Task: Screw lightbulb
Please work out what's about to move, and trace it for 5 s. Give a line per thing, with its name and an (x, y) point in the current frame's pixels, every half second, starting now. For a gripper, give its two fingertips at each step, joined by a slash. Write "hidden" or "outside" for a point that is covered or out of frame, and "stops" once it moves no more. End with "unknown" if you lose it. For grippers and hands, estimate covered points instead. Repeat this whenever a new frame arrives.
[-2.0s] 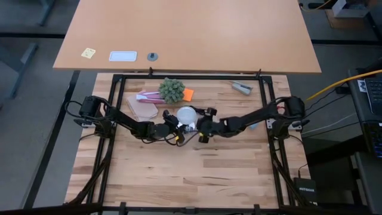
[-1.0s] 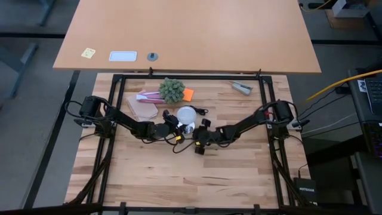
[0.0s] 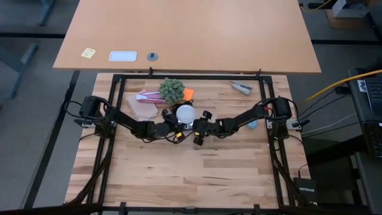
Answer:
bundled black power cord: (181, 106) (182, 107) (182, 107) (182, 107) (180, 107) (173, 109) (168, 117) (168, 117) (168, 117) (168, 119) (170, 128)
robot's right gripper: (192, 127)/(194, 122) (193, 138)/(195, 132) (188, 143)/(189, 137) (187, 143)/(188, 138) (189, 136)/(191, 131) (193, 130)/(195, 125) (197, 126)/(199, 121) (192, 136)/(194, 131) (186, 142)/(187, 137) (189, 133)/(192, 128) (191, 126)/(194, 121)

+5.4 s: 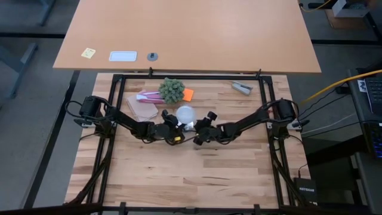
bundled black power cord: (172, 135) (173, 136) (174, 137) (176, 138) (184, 140) (186, 141) (187, 141) (188, 140) (190, 139) (192, 136) (197, 130)
robot's right gripper: (194, 125)/(197, 120) (192, 138)/(194, 132) (188, 143)/(189, 137) (189, 134)/(191, 129) (191, 128)/(194, 123) (194, 128)/(196, 123) (192, 133)/(195, 128) (187, 148)/(188, 142) (189, 143)/(191, 138) (194, 136)/(197, 131) (199, 128)/(202, 123)

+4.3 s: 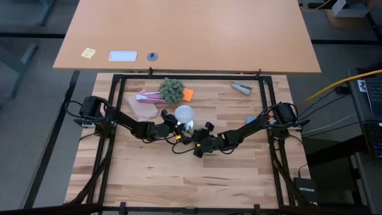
bundled black power cord: (190, 139) (195, 132) (200, 126) (201, 122) (201, 120) (201, 117) (198, 115) (196, 113) stops
robot's right gripper: (192, 138)/(195, 133) (196, 131)/(200, 126) (202, 123)/(205, 119) (199, 125)/(202, 120) (191, 149)/(192, 143) (190, 137)/(192, 131) (192, 127)/(194, 122) (192, 130)/(193, 125) (193, 136)/(195, 130) (189, 149)/(189, 143) (187, 144)/(188, 138)

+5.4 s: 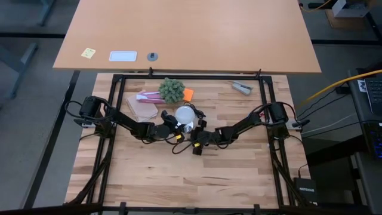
bundled black power cord: (195, 111) (193, 109) (178, 107) (175, 111) (175, 111) (174, 111) (173, 111) (170, 115) (169, 121) stops
robot's right gripper: (188, 137)/(189, 131) (189, 133)/(191, 128) (192, 127)/(195, 122) (194, 127)/(197, 122) (193, 140)/(194, 134) (186, 145)/(187, 139) (187, 136)/(189, 131) (191, 128)/(194, 123) (194, 128)/(196, 123) (190, 146)/(192, 140) (185, 146)/(186, 140)

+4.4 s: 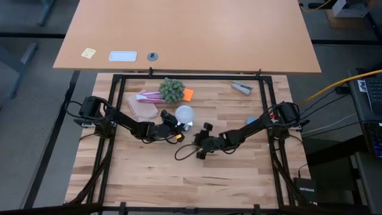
bundled black power cord: (169, 121) (169, 123) (168, 124) (171, 130) (175, 136) (180, 139) (181, 140) (182, 139) (183, 138) stops
robot's right gripper: (192, 141)/(194, 135) (185, 147)/(186, 141) (186, 136)/(188, 131) (189, 129)/(192, 124) (192, 125)/(196, 120) (192, 127)/(196, 123) (184, 150)/(185, 144) (181, 149)/(183, 143) (184, 146)/(186, 140) (190, 141)/(192, 136) (198, 127)/(202, 123)

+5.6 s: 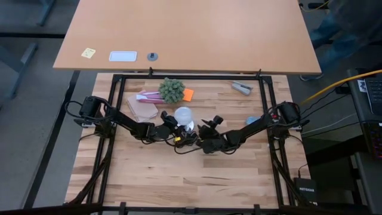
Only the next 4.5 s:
bundled black power cord: (187, 139) (189, 137) (192, 133) (194, 126) (196, 119) stops
robot's right gripper: (198, 124)/(202, 120) (186, 148)/(188, 142) (192, 139)/(195, 133) (198, 122)/(202, 118) (199, 115)/(203, 111) (202, 108)/(206, 104) (202, 106)/(206, 102) (201, 116)/(204, 111) (193, 150)/(193, 143) (191, 140)/(192, 134)

